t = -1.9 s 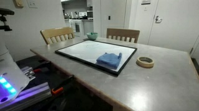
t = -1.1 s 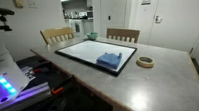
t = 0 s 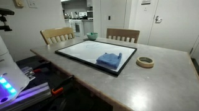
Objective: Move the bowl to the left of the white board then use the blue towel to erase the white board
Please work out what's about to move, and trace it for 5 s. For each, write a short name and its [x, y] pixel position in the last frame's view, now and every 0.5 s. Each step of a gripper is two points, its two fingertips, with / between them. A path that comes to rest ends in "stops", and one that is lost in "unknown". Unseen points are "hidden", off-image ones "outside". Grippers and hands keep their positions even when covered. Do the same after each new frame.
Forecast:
gripper: outside [91, 4]/[79, 5] [92, 4]/[81, 5] [96, 7]/[86, 9] [92, 16]/[83, 16] [91, 20]/[83, 20] [90, 21]/[82, 22] [87, 26]/[79, 27] [89, 32]/[82, 32] [89, 33]/[83, 34] [89, 34]/[83, 36]

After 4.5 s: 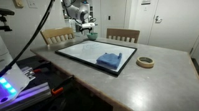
green bowl: [92, 36] [92, 36] [92, 36] [92, 36] [91, 36] [87, 36] [84, 36] [81, 37] [79, 38] [76, 39] [74, 39]
gripper: [89, 33]/[83, 34] [89, 34]/[83, 36] [89, 35]/[84, 36] [88, 36]/[86, 37] [86, 35]/[86, 35] [81, 34]/[81, 34] [79, 35]/[79, 35] [77, 35]/[76, 35] [73, 36]/[73, 36] [70, 37]/[70, 37] [69, 38]/[68, 38]

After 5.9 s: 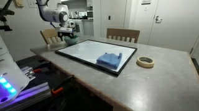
gripper: [71, 41]/[63, 41] [72, 35]/[64, 35] [77, 27]/[69, 28] [84, 25]/[75, 26] [87, 25]/[78, 27] [88, 25]/[79, 27] [91, 26]/[82, 28] [100, 31]/[90, 33] [104, 40]/[93, 41] [108, 45]/[97, 47] [110, 52]/[98, 51]

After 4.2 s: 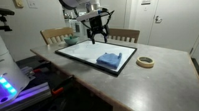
blue towel: [110, 60] [110, 60] [110, 60] [110, 60] [110, 60] [110, 60] [110, 60] [110, 60] [111, 59] [111, 58] [110, 56]
gripper: [106, 42]/[95, 44] [110, 47]/[98, 48] [108, 54]/[96, 52] [109, 55]/[96, 54] [114, 55]/[101, 54] [117, 52]/[104, 52] [117, 58]/[104, 57] [117, 62]/[106, 59] [115, 60]/[109, 59] [112, 59]/[111, 59] [112, 57]/[111, 57]

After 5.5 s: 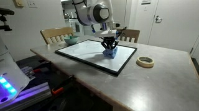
blue towel: [110, 52] [109, 49] [107, 47] [104, 46] [102, 45] [101, 45] [98, 45] [95, 44] [91, 44] [89, 43] [88, 43]
gripper: [111, 53]/[110, 53] [110, 50]/[109, 50] [108, 48]/[107, 48] [105, 46]/[104, 47] [103, 46]/[103, 46] [102, 46]/[101, 46] [99, 46]/[99, 46] [96, 45]/[95, 45] [92, 45]/[91, 45] [90, 44]/[90, 44] [89, 44]/[88, 44]

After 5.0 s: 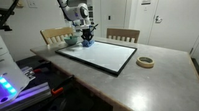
blue towel: [88, 43] [86, 43] [85, 44] [85, 44] [85, 44] [86, 44] [89, 45] [94, 47] [97, 48] [97, 49] [92, 47]
gripper: [89, 44]/[88, 44] [87, 44]/[87, 45] [86, 45]/[85, 45] [86, 45]/[85, 45] [86, 45]/[85, 45] [87, 46]/[86, 46] [90, 47]/[89, 47] [94, 48]/[93, 48] [100, 50]/[100, 50] [99, 50]/[98, 50] [93, 48]/[92, 48]

